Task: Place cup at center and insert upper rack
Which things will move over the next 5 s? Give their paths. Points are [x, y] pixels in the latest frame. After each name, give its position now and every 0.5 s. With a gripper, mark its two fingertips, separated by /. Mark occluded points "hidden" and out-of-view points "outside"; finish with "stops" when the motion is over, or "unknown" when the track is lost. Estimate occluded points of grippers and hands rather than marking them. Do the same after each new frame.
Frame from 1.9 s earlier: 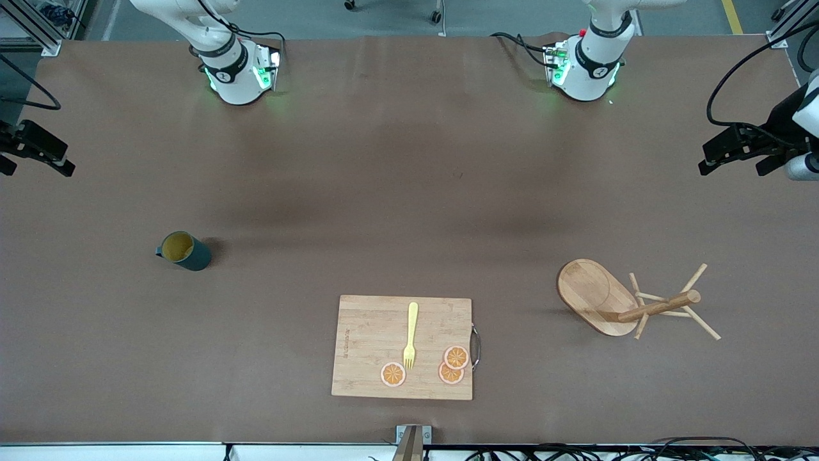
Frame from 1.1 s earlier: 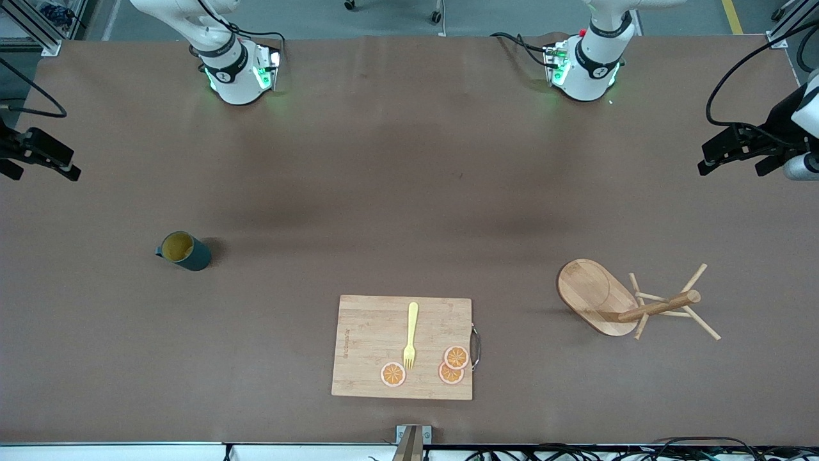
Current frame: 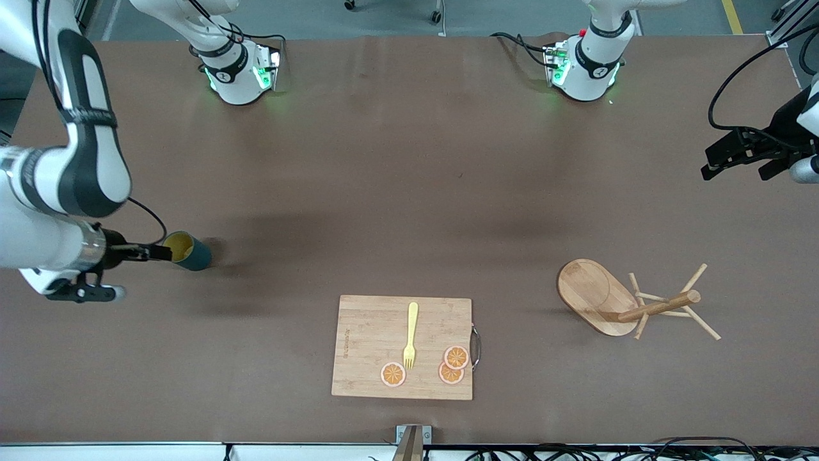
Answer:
dark teal mug: [184, 251] [184, 251] [184, 251] [185, 251] [188, 251] hidden hidden [420, 215] [443, 194] [445, 190] [448, 190]
robot's left gripper: [704, 178]/[757, 178] [704, 178]/[757, 178] [702, 178]/[755, 178] [700, 179]/[753, 179] [700, 179]/[752, 180] [700, 179]/[752, 180] [698, 179]/[751, 180] [689, 177]/[741, 179] [682, 173]/[734, 175] [681, 173]/[733, 175] [676, 169]/[728, 172]
robot's right gripper: [125, 254]/[165, 255] [172, 255]/[207, 255] [179, 246]/[209, 246] [185, 244]/[210, 244] [196, 245]/[198, 245] [222, 250]/[224, 250] [343, 225]/[345, 225] [428, 203]/[429, 203] [459, 183]/[460, 183] [460, 180]/[463, 179] [447, 189]/[475, 188]

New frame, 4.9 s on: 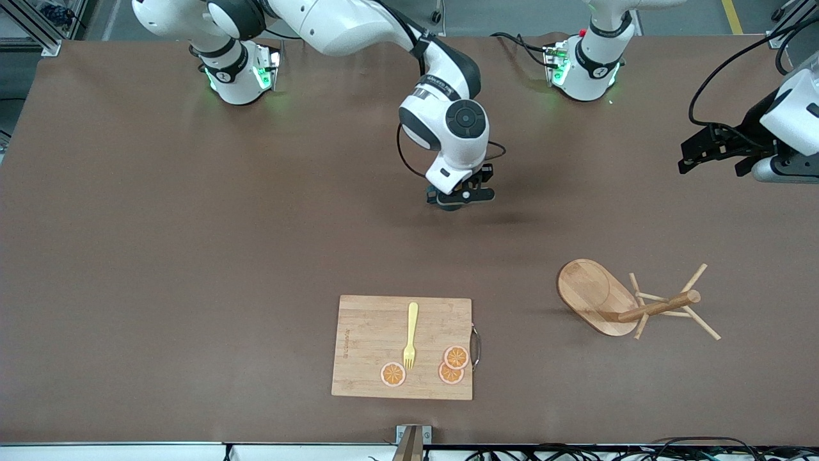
robot's left gripper: [681, 172]/[732, 174] [657, 149]/[710, 153] [586, 96]/[641, 98] [489, 75]/[541, 74] [426, 98]/[472, 97] [387, 118]/[429, 112] [378, 140]/[415, 131] [383, 147]/[416, 138] [394, 158]/[425, 149] [403, 170]/[433, 162] [400, 177]/[430, 168]
robot's right gripper: [451, 186]/[471, 184] [399, 204]/[441, 209] [205, 230]/[251, 242] [84, 226]/[133, 234] [1, 213]/[57, 215] outside/[54, 209] outside/[49, 209] [10, 194]/[64, 196] [26, 179]/[77, 181] [29, 171]/[80, 173] [32, 171]/[84, 173]

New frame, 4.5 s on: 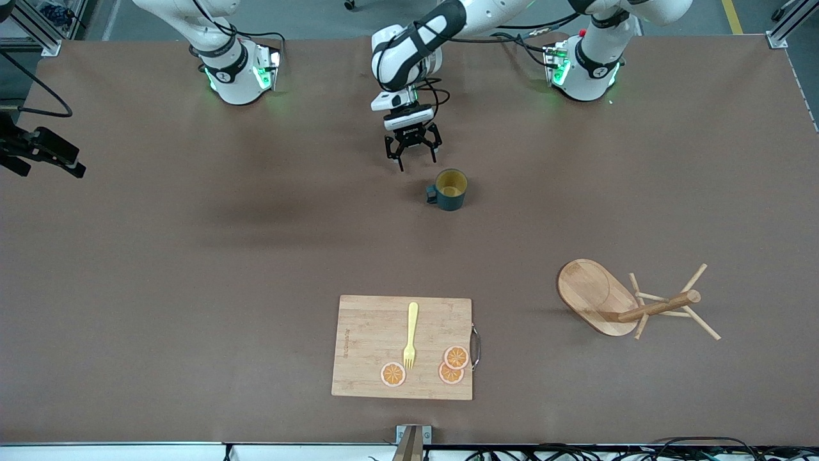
robot's left gripper: [403, 170]/[433, 162] [400, 177]/[430, 168] [398, 187]/[427, 180] [401, 191]/[427, 185] [405, 197]/[430, 191] [404, 203]/[429, 197] [406, 207]/[431, 200] [410, 208]/[428, 203] [415, 208]/[421, 206] [418, 208]/[420, 207] [408, 207]/[410, 206]

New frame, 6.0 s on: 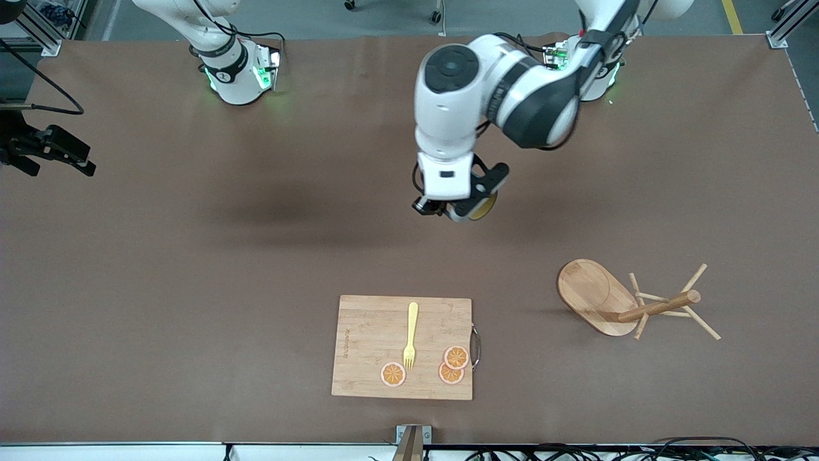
dark teal mug: [472, 201] [498, 211] [533, 235] [569, 255] [598, 272] [607, 281] [615, 284] [625, 288] [635, 292] [635, 296] [636, 303]
robot's left gripper: [436, 212]/[438, 210] [477, 240]/[478, 238] [523, 271]/[523, 269] [579, 294]/[579, 291] [593, 309]/[593, 306] [605, 319]/[605, 317] [614, 322]/[614, 319] [627, 324]/[626, 322] [638, 329]/[637, 326] [656, 349]/[646, 316] [700, 338]/[690, 294]

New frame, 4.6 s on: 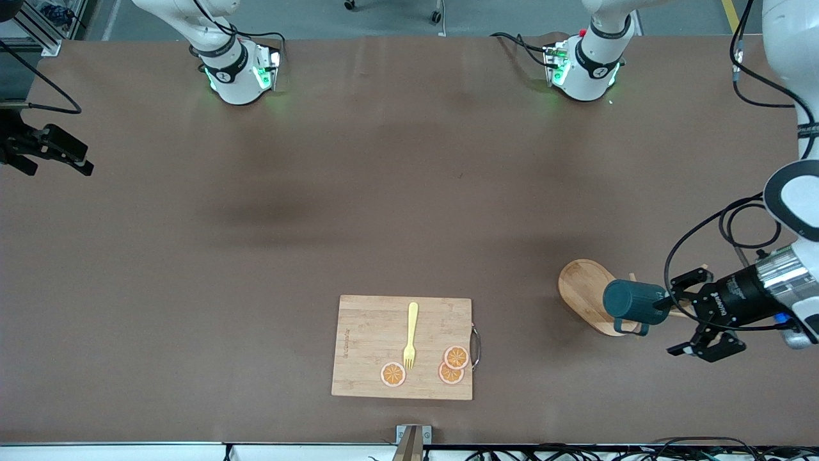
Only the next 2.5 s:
robot's left gripper: [670, 353]/[656, 312] [697, 325]/[695, 284] [690, 282]/[715, 259] [692, 244]/[730, 233] [690, 207]/[734, 201] [680, 198]/[727, 193]

